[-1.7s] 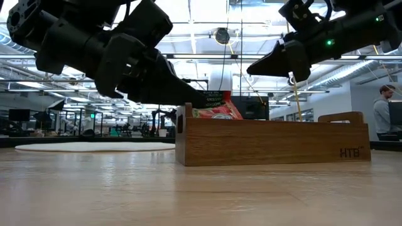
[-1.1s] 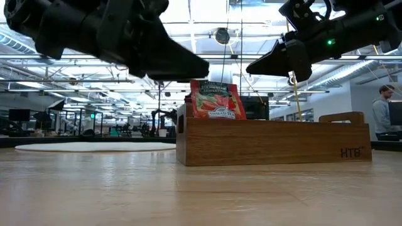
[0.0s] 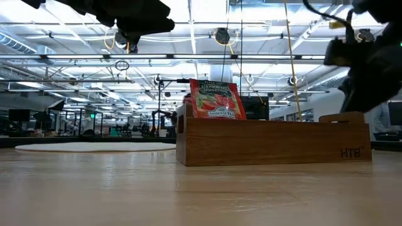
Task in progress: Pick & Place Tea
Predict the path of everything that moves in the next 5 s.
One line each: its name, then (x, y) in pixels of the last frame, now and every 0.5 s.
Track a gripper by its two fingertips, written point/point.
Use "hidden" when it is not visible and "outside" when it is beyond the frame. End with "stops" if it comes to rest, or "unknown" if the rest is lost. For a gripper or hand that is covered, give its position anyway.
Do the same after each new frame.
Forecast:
wooden tea box: (273, 139) (266, 139) (255, 139) stops
red strawberry tea packet: (218, 104) (207, 104) (192, 103) stops
robot's left gripper: (177, 25)/(173, 14) (177, 27)/(173, 15) (177, 27)/(173, 16) (187, 91)/(192, 89) (202, 127)/(205, 129) (206, 135)/(208, 137) (219, 104)/(220, 100) (168, 49)/(167, 42) (127, 59)/(126, 51) stops
robot's right gripper: (340, 123)/(339, 124) (355, 151)/(352, 152) (350, 139)/(346, 140) (331, 145)/(328, 144) (323, 147)/(321, 145) (323, 153)/(322, 152) (319, 142)/(318, 141) (296, 92)/(295, 93) (319, 110)/(314, 109) (339, 155)/(324, 147) (335, 155)/(334, 154)

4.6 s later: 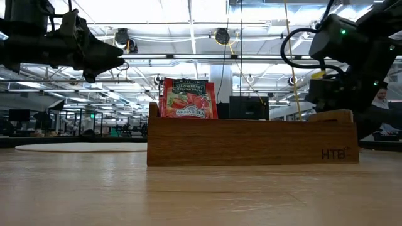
tan vanilla tea packet: hidden hidden (312, 80) (302, 97) (290, 124) (290, 131) (290, 131) (290, 131) (290, 131) (295, 131) (296, 127)
robot's right gripper: (339, 158)/(325, 150) (333, 151)/(332, 151) (308, 69)/(308, 69) (283, 119)/(283, 119) (284, 127)/(281, 123) (282, 74)/(276, 68) (294, 109)/(286, 111) (309, 105)/(296, 111) (300, 120)/(288, 123) (302, 114)/(292, 118) (298, 115)/(298, 115)

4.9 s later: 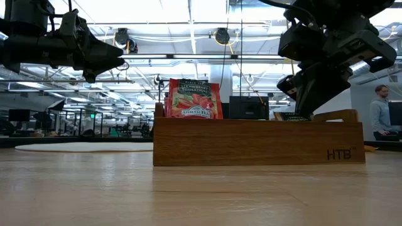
wooden tea box: (259, 139) (259, 139) (259, 139) (259, 139) (259, 139) (261, 139) (249, 139) (244, 139) (251, 139) stops
tan vanilla tea packet: (297, 129) (290, 118) (292, 124) (294, 130) (295, 134) hidden (278, 131) (281, 130) (289, 127) stops
robot's right gripper: (298, 115)/(298, 115) (285, 102)/(285, 102) (289, 105)/(289, 105) (283, 101)/(282, 100) (282, 79)/(282, 79) (319, 130)/(319, 130) (305, 152)/(305, 152) (278, 131)/(278, 131) (301, 151)/(301, 151) (289, 153)/(289, 153) (289, 122)/(289, 122)

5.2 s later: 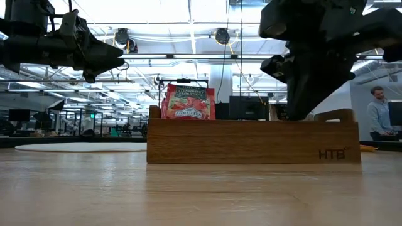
robot's right gripper: (292, 121)/(292, 121) (266, 61)/(266, 61) (290, 119)/(288, 116) (308, 146)/(300, 141) (310, 148)/(299, 144) (322, 142)/(306, 143) (330, 160)/(323, 158) (297, 118)/(296, 117) (301, 152)/(303, 147) (328, 158)/(329, 152) (331, 155)/(331, 155)

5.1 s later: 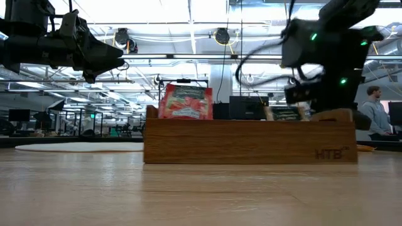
tan vanilla tea packet: hidden hidden (315, 80) (297, 99) (289, 124) stops
robot's right gripper: (322, 152)/(322, 152) (302, 87)/(302, 87) (295, 73)/(295, 73) (281, 91)/(281, 91) (281, 105)/(272, 97) (297, 95)/(296, 95) (310, 135)/(310, 135) (303, 158)/(303, 158) (287, 139)/(287, 139) (277, 82)/(277, 82) (255, 74)/(254, 73)

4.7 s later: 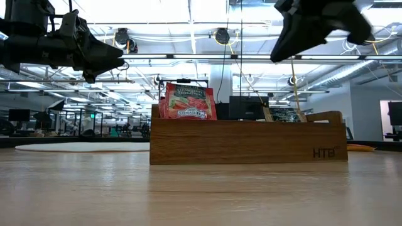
robot's right gripper: (270, 61)/(270, 61) (245, 98)/(244, 95) (226, 129)/(230, 129) (236, 138)/(239, 138) (249, 143)/(249, 143) (254, 138)/(254, 138) (242, 149)/(242, 149) (271, 137)/(271, 137) (268, 139)/(268, 139) (266, 148)/(268, 142) (285, 158)/(286, 155)

